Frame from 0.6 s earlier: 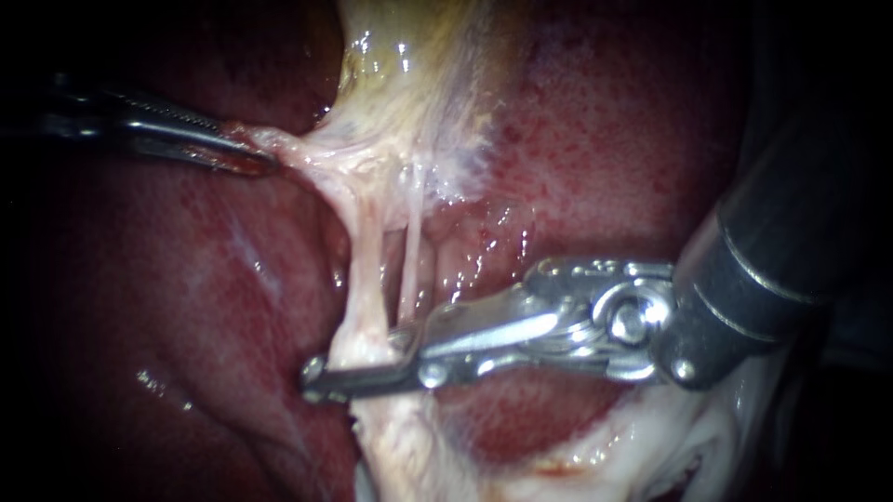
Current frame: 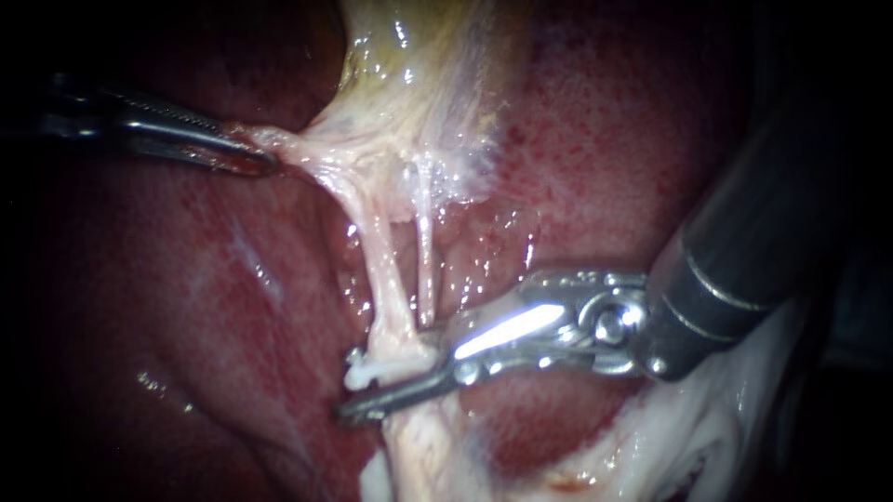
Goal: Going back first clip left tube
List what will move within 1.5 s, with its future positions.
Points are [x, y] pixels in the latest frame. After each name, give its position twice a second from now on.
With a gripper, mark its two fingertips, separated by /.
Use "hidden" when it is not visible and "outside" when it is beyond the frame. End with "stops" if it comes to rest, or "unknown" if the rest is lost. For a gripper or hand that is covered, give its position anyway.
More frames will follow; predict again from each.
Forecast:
left gripper: [271, 144]/[276, 167] [269, 144]/[274, 167] [269, 144]/[274, 167] [299, 165]/[305, 190]
right gripper: [353, 358]/[339, 413] [417, 304]/[402, 379] [510, 265]/[503, 353] [559, 243]/[556, 335]

